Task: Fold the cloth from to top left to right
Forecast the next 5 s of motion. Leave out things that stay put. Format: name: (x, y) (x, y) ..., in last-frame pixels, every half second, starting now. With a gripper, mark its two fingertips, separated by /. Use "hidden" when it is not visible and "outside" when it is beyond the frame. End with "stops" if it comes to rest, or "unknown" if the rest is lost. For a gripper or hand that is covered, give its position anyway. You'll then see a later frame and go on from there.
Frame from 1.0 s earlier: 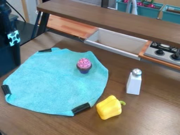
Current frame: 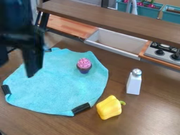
turquoise cloth with black tape: (56, 82) (56, 82) (56, 82) (56, 82) (56, 82) (56, 82) (55, 82) (54, 83) (56, 82) (61, 80) (67, 76)
black robot gripper: (30, 77)/(0, 72) (27, 66)/(0, 66) (19, 70)/(0, 74) (17, 79)/(0, 83) (17, 84)/(0, 89) (15, 88)/(0, 93) (10, 93)/(1, 95) (6, 94)/(2, 95) (6, 81)/(2, 81) (23, 62)/(19, 62) (49, 52)/(46, 51)

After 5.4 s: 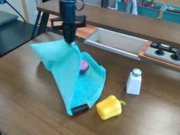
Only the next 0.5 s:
turquoise cloth with black tape: (72, 74) (78, 72)
black robot gripper: (70, 43)/(67, 43) (87, 43)/(84, 42)

